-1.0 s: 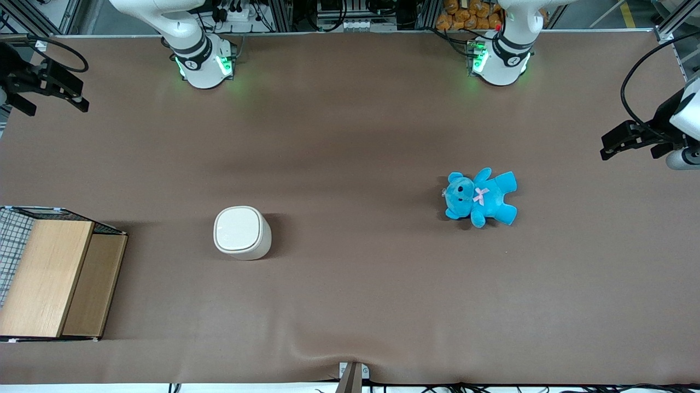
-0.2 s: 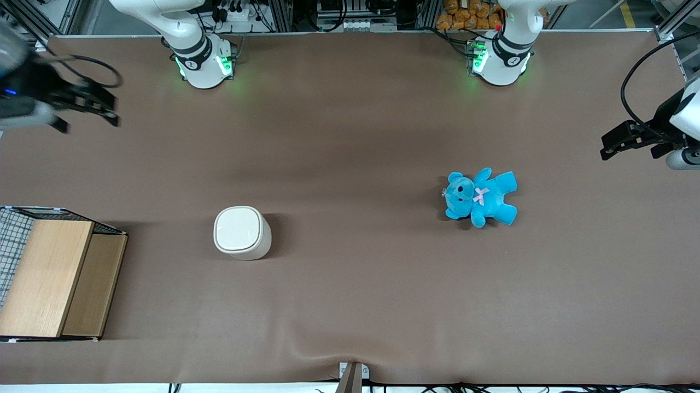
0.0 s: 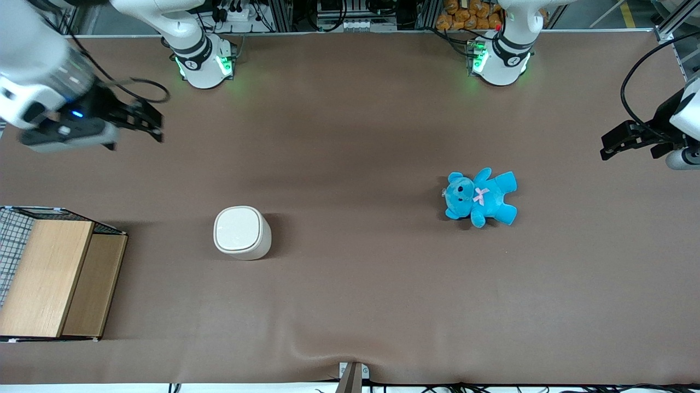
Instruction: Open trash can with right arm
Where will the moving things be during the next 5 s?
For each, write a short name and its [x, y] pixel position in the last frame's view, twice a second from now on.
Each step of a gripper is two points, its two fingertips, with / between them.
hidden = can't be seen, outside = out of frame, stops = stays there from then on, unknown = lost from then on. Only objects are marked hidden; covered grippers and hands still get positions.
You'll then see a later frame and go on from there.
gripper: [117, 147]/[160, 139] [169, 174]/[208, 166] [212, 188]/[223, 186] [219, 204]/[219, 204] [217, 223]/[217, 223] [213, 232]/[214, 232] [215, 234]/[216, 234] [217, 233]/[217, 233] [217, 232]/[218, 232] [217, 231]/[217, 231] [198, 228]/[220, 226]

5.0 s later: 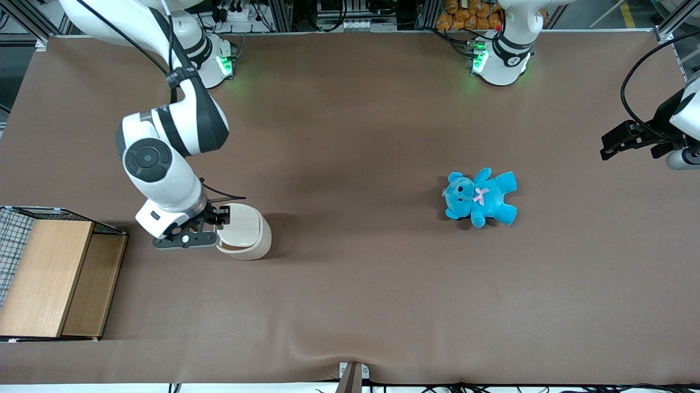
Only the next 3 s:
gripper: [197, 228]/[220, 226] [135, 201]/[175, 196] [91, 157]/[134, 154] [56, 137]/[101, 133] stops

